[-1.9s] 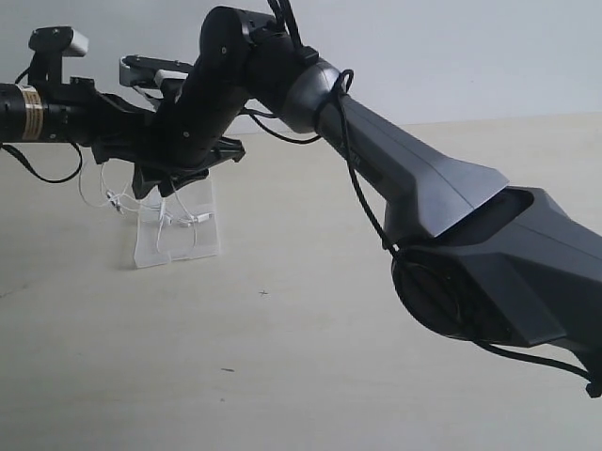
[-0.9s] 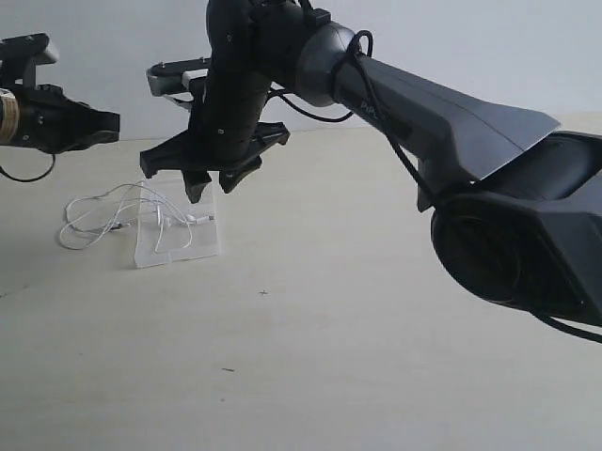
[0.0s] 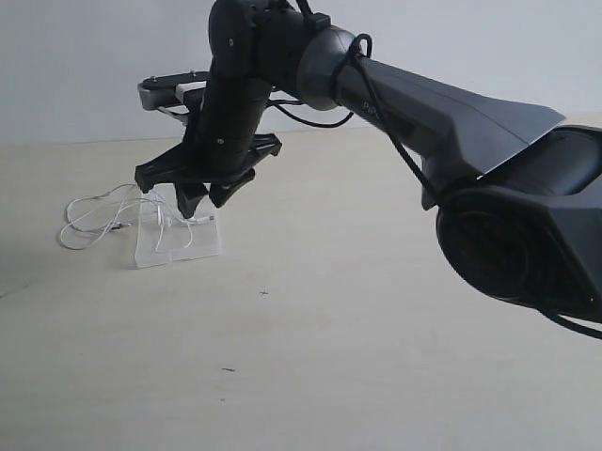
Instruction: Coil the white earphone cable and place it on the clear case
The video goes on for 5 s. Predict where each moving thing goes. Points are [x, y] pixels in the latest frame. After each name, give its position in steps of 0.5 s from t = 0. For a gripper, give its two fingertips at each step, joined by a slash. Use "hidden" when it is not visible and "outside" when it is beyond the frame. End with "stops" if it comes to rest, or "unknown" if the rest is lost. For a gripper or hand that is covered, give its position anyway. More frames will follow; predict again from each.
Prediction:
robot's left gripper: outside outside outside outside [59, 176]/[59, 176] [26, 208]/[39, 196] [52, 220]/[78, 202] [71, 209]/[102, 201] [56, 223]/[89, 213] [57, 223]/[89, 212] [68, 223]/[86, 217]
robot's right gripper: [181, 215]/[214, 204] [145, 219]/[177, 210] [98, 219]/[132, 214] [291, 176]/[291, 176] [425, 124]/[426, 124] [439, 106]/[440, 106] stops

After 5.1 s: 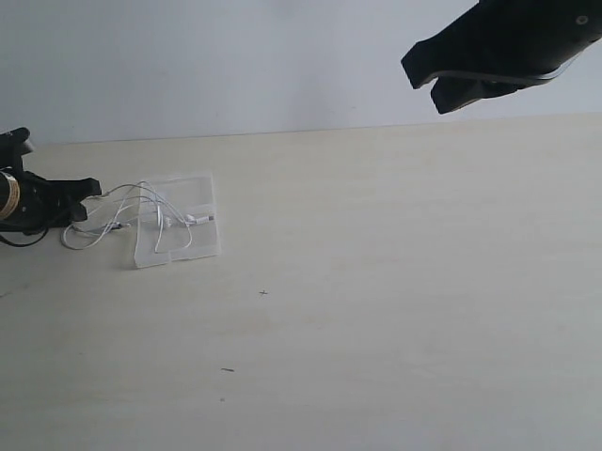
white earphone cable: [136, 217] [141, 218] [151, 216] [160, 216] [168, 219] [176, 221] [178, 221] [179, 224] [181, 224] [184, 236] [185, 241]
robot's left gripper: [69, 224]/[87, 218] [79, 223]/[80, 222] [99, 209]/[100, 208] [158, 190]/[158, 190] [180, 206]/[182, 206] [175, 192]/[202, 187] [182, 195]/[209, 189] [178, 188]/[200, 185] [152, 178]/[176, 179] [142, 217]/[166, 222] [157, 227]/[158, 228]
robot's right gripper: [438, 105]/[439, 105] [443, 96]/[443, 96] [444, 91]/[444, 91] [444, 90]/[444, 90] [444, 89]/[445, 89] [449, 79]/[450, 79] [450, 79]/[450, 79] [458, 73]/[458, 73] [459, 73]/[459, 73] [455, 75]/[455, 75] [453, 75]/[453, 75]

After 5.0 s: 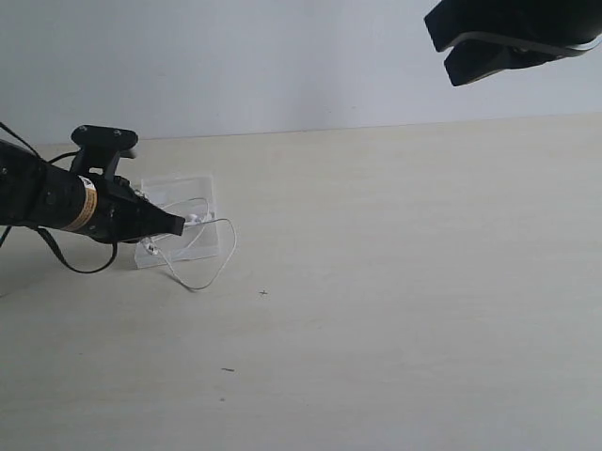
white earphone cable: [185, 241] [181, 231] [177, 222] [176, 215] [178, 214] stops
robot's left gripper: [157, 227]/[158, 228] [165, 157]/[166, 157] [174, 146]/[177, 146] [160, 175]/[189, 173] [148, 207]/[175, 204] [119, 154]/[120, 154] outside outside stops
robot's right gripper: [453, 75]/[453, 75] [451, 75]/[452, 75] [451, 76]/[452, 76] [453, 81]/[453, 81] [454, 83]/[454, 83] [467, 66]/[467, 66] [537, 49]/[538, 49] outside outside outside outside

